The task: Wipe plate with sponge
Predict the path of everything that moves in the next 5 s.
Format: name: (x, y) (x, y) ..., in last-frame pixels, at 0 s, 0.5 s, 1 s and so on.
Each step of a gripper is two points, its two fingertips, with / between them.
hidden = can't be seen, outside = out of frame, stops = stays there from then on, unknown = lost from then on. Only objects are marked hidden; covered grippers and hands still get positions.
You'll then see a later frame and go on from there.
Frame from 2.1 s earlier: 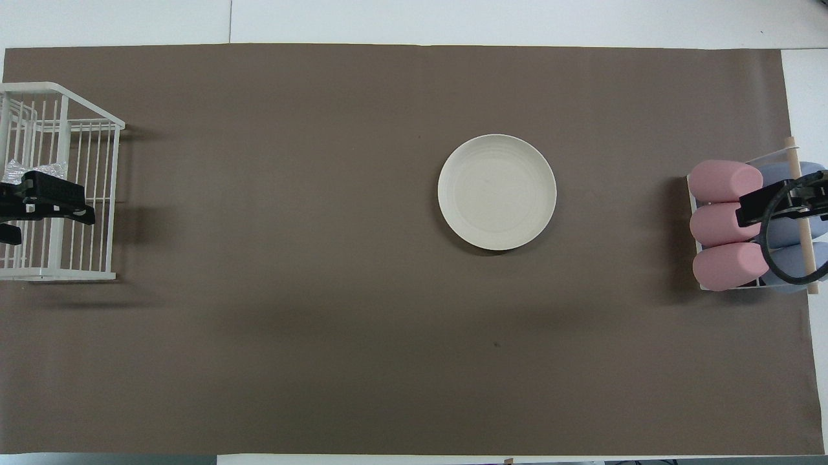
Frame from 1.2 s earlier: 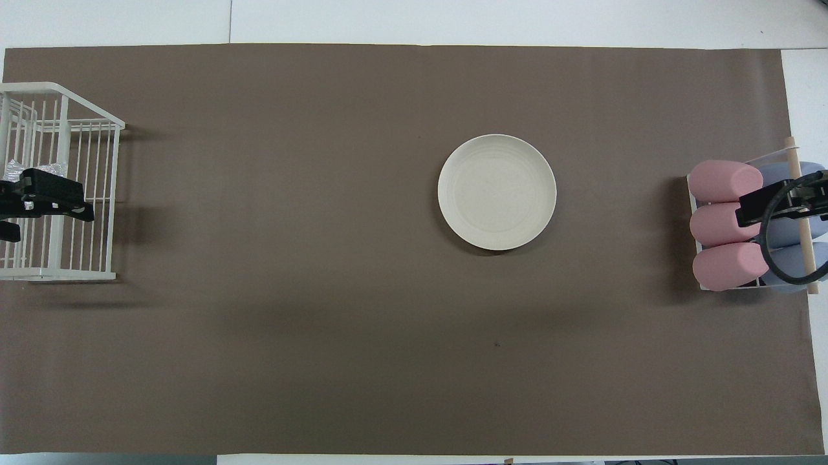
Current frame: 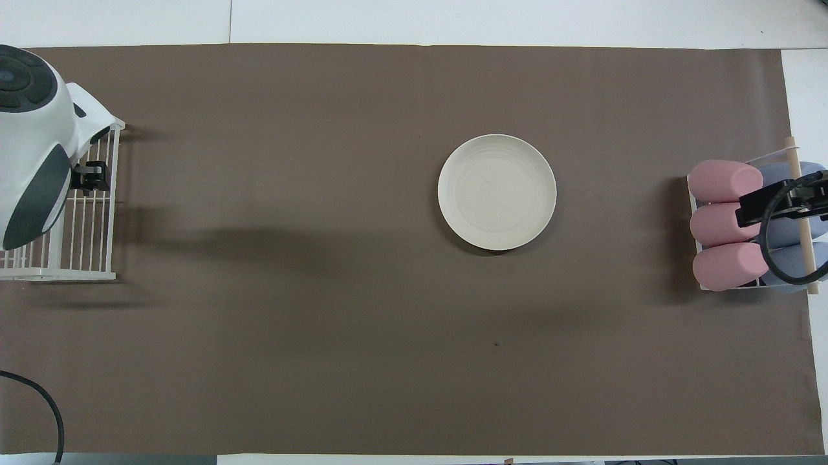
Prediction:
silver mesh sponge: hidden hidden hidden hidden hidden (15, 190) (69, 215) (125, 208) (206, 216) (285, 271) (320, 303)
robot's left gripper: (80, 191)/(4, 189) (80, 180)/(10, 170) (69, 179)/(12, 171) (41, 176)/(34, 175) (34, 173)/(31, 172) (13, 170)/(10, 170) (62, 186)/(59, 187) (109, 167)/(108, 169) (211, 219)/(210, 221) (280, 261)/(280, 262) (297, 288)/(297, 288)
robot's right gripper: (820, 210)/(743, 217) (820, 210)/(743, 217) (820, 210)/(742, 217) (820, 210)/(742, 217) (820, 210)/(742, 217) (817, 210)/(739, 217) (759, 230)/(680, 219) (650, 273)/(593, 215) (496, 307)/(463, 231) (395, 328)/(375, 253) (385, 315)/(370, 245)

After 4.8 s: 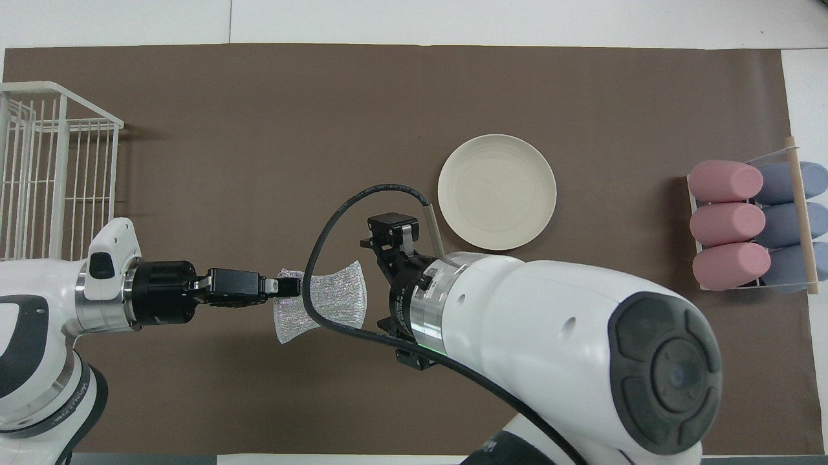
silver mesh sponge: (321, 301) (319, 306) (318, 307) (313, 309) (308, 312) (418, 260) (458, 244) (472, 230) (483, 221) (487, 220) (480, 223)
robot's left gripper: (297, 285)/(297, 285) (297, 289)/(297, 289) (297, 290)/(298, 290) (297, 290)/(298, 291) (301, 296)/(302, 297) (290, 293)/(294, 304) (284, 293)/(274, 306) (268, 290)/(241, 303) (248, 304)/(205, 311) (233, 295)/(189, 302) (221, 285)/(177, 293)
robot's right gripper: (386, 317)/(371, 245) (348, 324)/(336, 260) (337, 335)/(327, 270) (334, 328)/(327, 287) (336, 310)/(333, 303) (437, 251)/(434, 245) (473, 232)/(470, 227) (487, 222)/(484, 218) (495, 212)/(492, 208) (512, 204)/(509, 200) (482, 213)/(479, 210)

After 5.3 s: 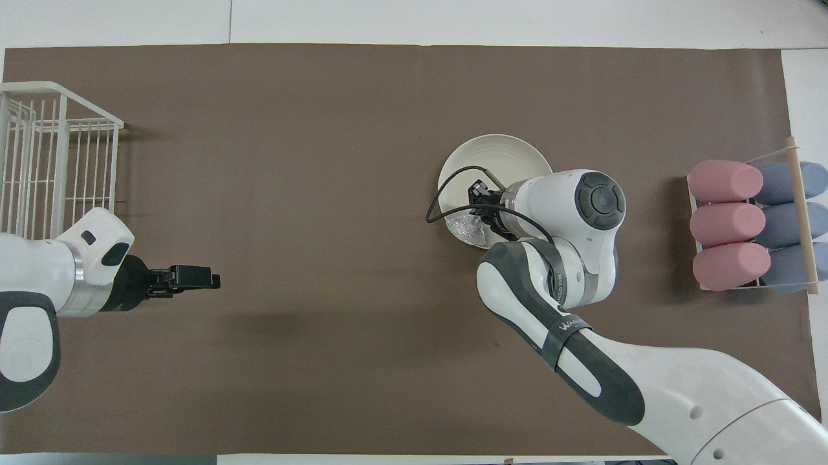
silver mesh sponge: (468, 227) (510, 212) (468, 225) (446, 222) (395, 238) (349, 279) hidden hidden hidden hidden (340, 282)
robot's left gripper: (212, 280)/(169, 290) (209, 279)/(166, 290) (209, 277)/(165, 287) (207, 273)/(163, 284) (230, 249)/(203, 273) (247, 250)/(238, 277) (258, 278)/(255, 293) (306, 279)/(301, 291) (329, 283)/(326, 288) (327, 285)/(327, 286) (321, 282)/(321, 283)
robot's right gripper: (486, 209)/(483, 206) (520, 196)/(516, 192) (472, 211)/(469, 208) (465, 207)/(462, 203) (413, 229)/(410, 223) (366, 282)/(363, 275) (359, 280)/(357, 273) (358, 280)/(356, 273) (359, 280)/(356, 273) (359, 281)/(355, 270) (470, 262)/(429, 206)

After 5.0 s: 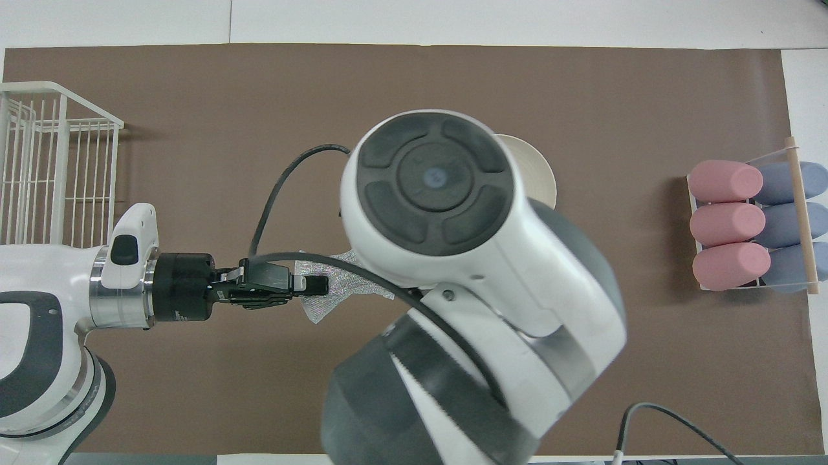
silver mesh sponge: (342, 283) (322, 278) (294, 277) (249, 274) (168, 280) hidden hidden hidden hidden hidden (41, 196)
robot's left gripper: (322, 282)/(322, 283) (305, 283)/(304, 284) (276, 279)/(274, 280) (239, 275)/(237, 276) (153, 283)/(150, 283) (78, 259)/(73, 259) (6, 209)/(1, 209) (13, 190)/(9, 189) (31, 195)/(28, 194) (59, 199)/(16, 191) (84, 197)/(22, 191)
robot's right gripper: (451, 266)/(414, 212) (681, 222)/(608, 187) (784, 219)/(701, 215) (822, 212)/(745, 217) outside/(758, 222) stops

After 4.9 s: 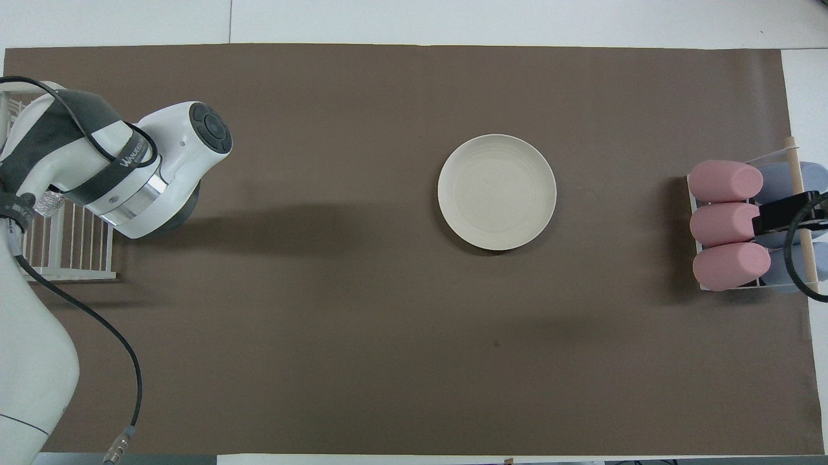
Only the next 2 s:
silver mesh sponge: (41, 196) (39, 196) (34, 196) (37, 179) (38, 178)
robot's left gripper: (71, 200)/(18, 192) (91, 188)/(17, 198) (75, 186)/outside (72, 222)/outside (97, 222)/(25, 240)

